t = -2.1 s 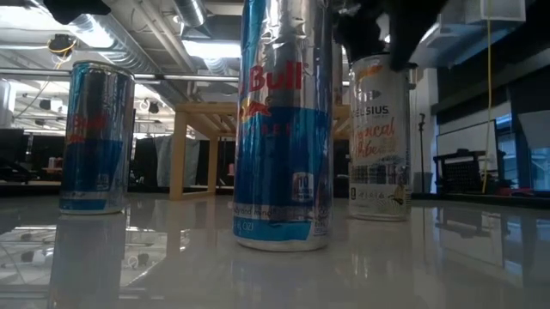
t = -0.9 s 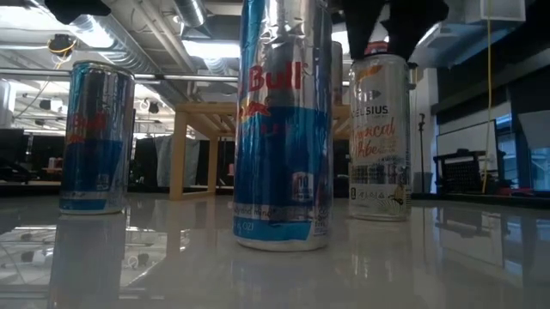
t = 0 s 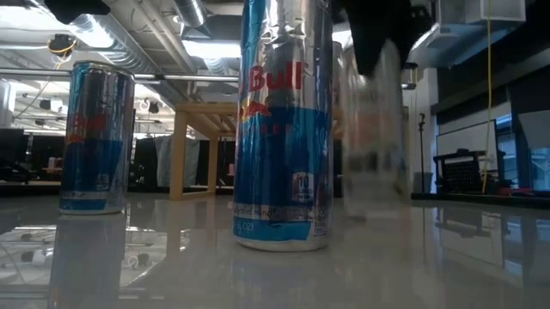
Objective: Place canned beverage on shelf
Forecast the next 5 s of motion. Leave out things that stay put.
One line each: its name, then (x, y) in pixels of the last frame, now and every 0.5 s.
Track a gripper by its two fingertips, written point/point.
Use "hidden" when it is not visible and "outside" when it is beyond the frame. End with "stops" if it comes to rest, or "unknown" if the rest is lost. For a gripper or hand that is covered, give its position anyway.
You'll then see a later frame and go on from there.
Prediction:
white Celsius can: (374, 123) (325, 17) hidden hidden (316, 9) (325, 34) (330, 42) (336, 49) (341, 57) (345, 63) (339, 63)
robot's right gripper: (369, 80)/(386, 90) outside/(345, 9) outside outside outside (342, 3)/(341, 14) (347, 18)/(346, 26) (350, 32)/(350, 39) (350, 35)/(350, 42) (349, 34)/(349, 42) (340, 36)/(341, 43)

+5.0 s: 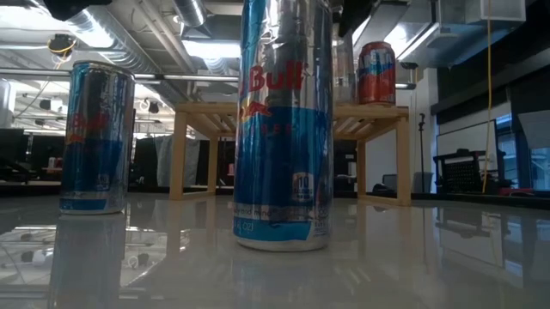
blue and silver Red Bull can: (284, 118) (284, 118) (284, 118) (284, 118) (284, 118) (284, 118) (284, 118) (284, 118) (287, 118) (291, 117) (271, 34)
robot's right gripper: (340, 36)/(341, 43) (340, 30)/(341, 38) outside outside outside outside outside/(313, 10) outside/(305, 32) (259, 3)/(314, 63) (259, 36)/(306, 80) outside

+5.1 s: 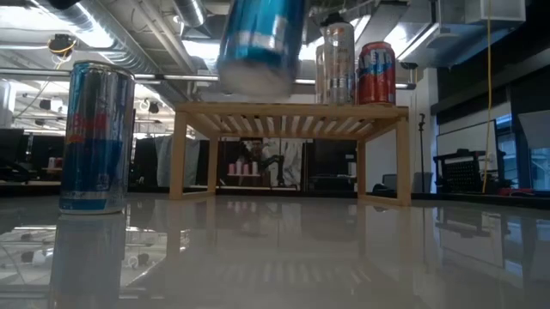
blue and silver Red Bull can: (266, 13) (275, 7) (290, 31) (300, 64) (301, 72) (301, 73) (297, 74) (297, 74) (290, 73) stops
robot's left gripper: outside outside (146, 10)/outside (151, 15)/outside stops
robot's right gripper: outside outside (291, 8)/(299, 19) (296, 33)/(303, 42) (295, 54)/(303, 60) (295, 55)/(305, 62) (290, 52)/(299, 59) (290, 52)/(298, 58) (285, 48)/(291, 55) (285, 49)/(290, 56) (284, 52)/(289, 60)

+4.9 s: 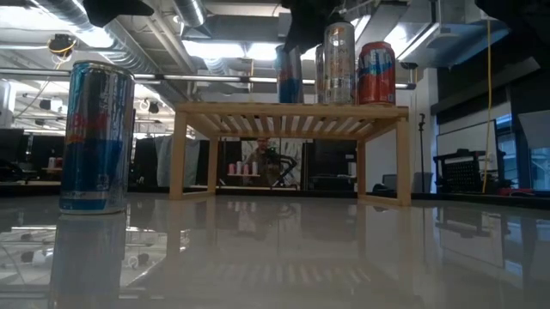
robot's left gripper: (152, 12)/outside (152, 11)/outside (152, 11)/outside (153, 10)/outside (152, 10)/outside (152, 10)/outside (153, 9)/outside (153, 9)/outside (154, 10)/outside (154, 8)/outside (98, 29)/outside
robot's right gripper: (285, 51)/(290, 59) (286, 52)/(290, 60) (289, 56)/(295, 62) (291, 57)/(296, 63) (290, 55)/(295, 61) (293, 52)/(298, 60) (293, 52)/(299, 61) (292, 53)/(300, 62) (285, 46)/(295, 54) outside/(291, 11) outside

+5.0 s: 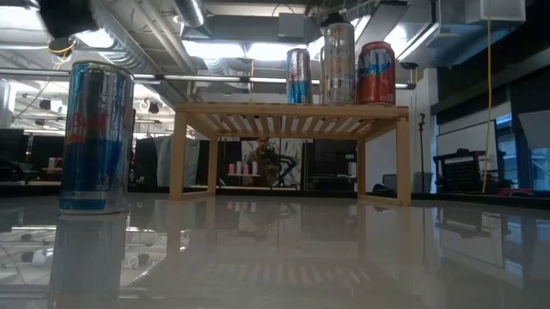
blue and silver Red Bull can: (97, 138) (97, 138) (97, 138) (97, 138) (97, 138) (97, 138) (121, 76) (196, 21) (267, 9) (294, 20) (301, 32)
robot's left gripper: (98, 29)/outside outside outside outside outside outside outside outside (26, 24)/outside (69, 32)/outside (90, 40)/outside
robot's right gripper: outside outside outside outside/(123, 46) (62, 34)/(121, 74) (61, 70)/(121, 99) (78, 51)/(113, 73) outside outside outside outside/(294, 5)

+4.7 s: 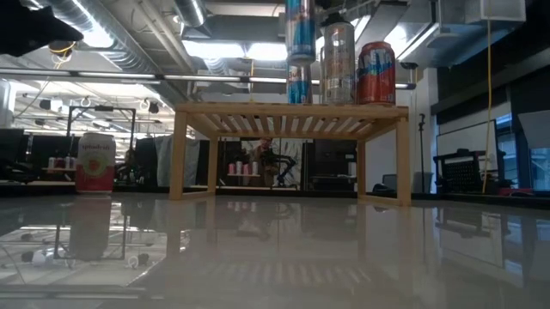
blue and silver Red Bull can: (300, 26) (300, 37) (299, 52) (298, 60) (299, 64) stops
robot's left gripper: (82, 36)/outside (93, 41)/outside (95, 42)/outside (95, 42)/outside (95, 42)/outside (95, 41)/outside (95, 41)/outside (96, 38)/outside (96, 37)/outside outside (114, 50)/(132, 33)
robot's right gripper: outside/(292, 3) (296, 8)/(295, 21) (290, 24)/(290, 35) (291, 31)/(290, 42) (290, 37)/(290, 47) (292, 39)/(292, 49) (292, 38)/(292, 50) (292, 38)/(292, 50) (293, 21)/(294, 32) outside outside

